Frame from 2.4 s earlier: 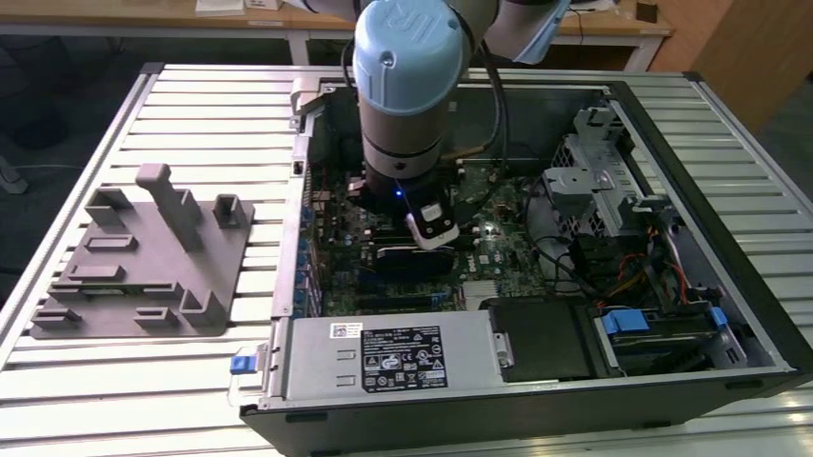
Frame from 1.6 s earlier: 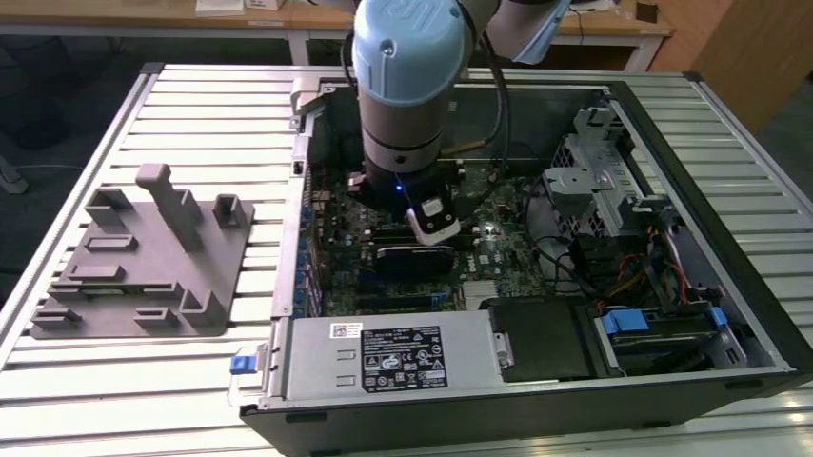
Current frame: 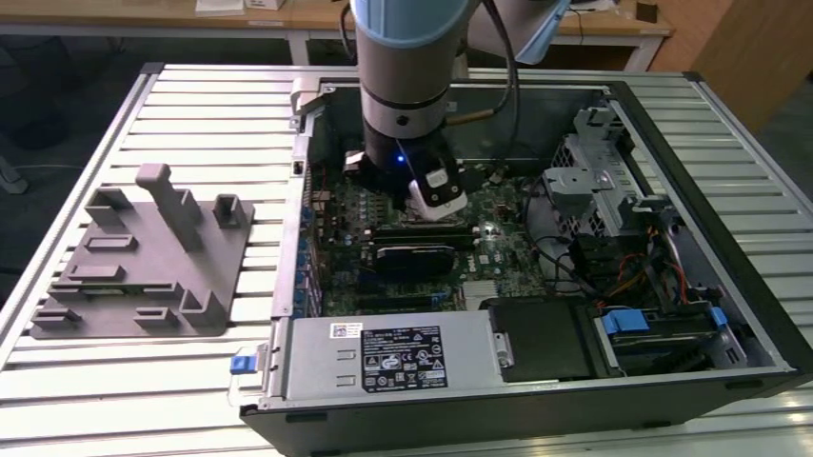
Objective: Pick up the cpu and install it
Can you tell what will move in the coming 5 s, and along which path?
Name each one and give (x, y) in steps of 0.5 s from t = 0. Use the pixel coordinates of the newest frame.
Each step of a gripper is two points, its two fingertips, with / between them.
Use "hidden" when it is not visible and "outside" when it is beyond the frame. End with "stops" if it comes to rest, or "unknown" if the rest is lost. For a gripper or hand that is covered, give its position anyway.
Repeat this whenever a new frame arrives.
gripper: (399, 203)/(398, 203) (399, 200)/(398, 200) (403, 202)/(402, 202) (410, 204)/(410, 204) (413, 206)/(413, 206) (413, 211)/(413, 211) (413, 213)/(413, 213) (412, 214)/(412, 214) stops

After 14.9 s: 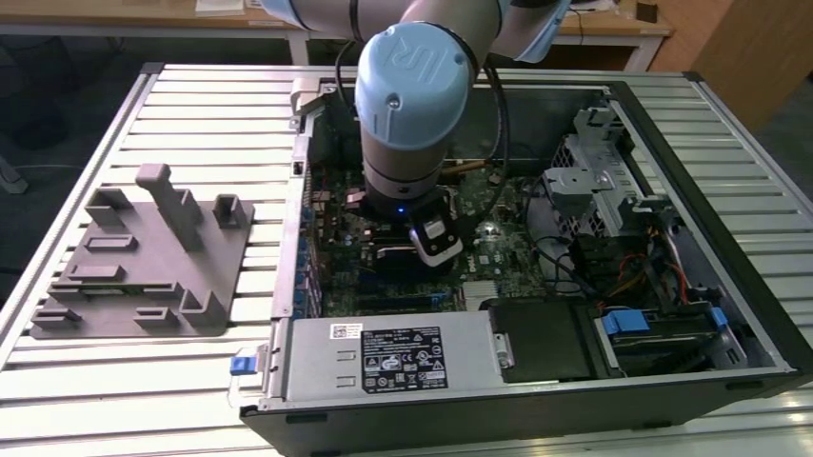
gripper: (395, 225)/(395, 225) (395, 224)/(395, 224) (395, 221)/(395, 221) (396, 211)/(395, 211) (396, 202)/(396, 202) (398, 203)/(398, 203) (404, 207)/(403, 207) (409, 206)/(408, 206) (411, 201)/(411, 201) (416, 195)/(415, 195) (423, 193)/(423, 193)

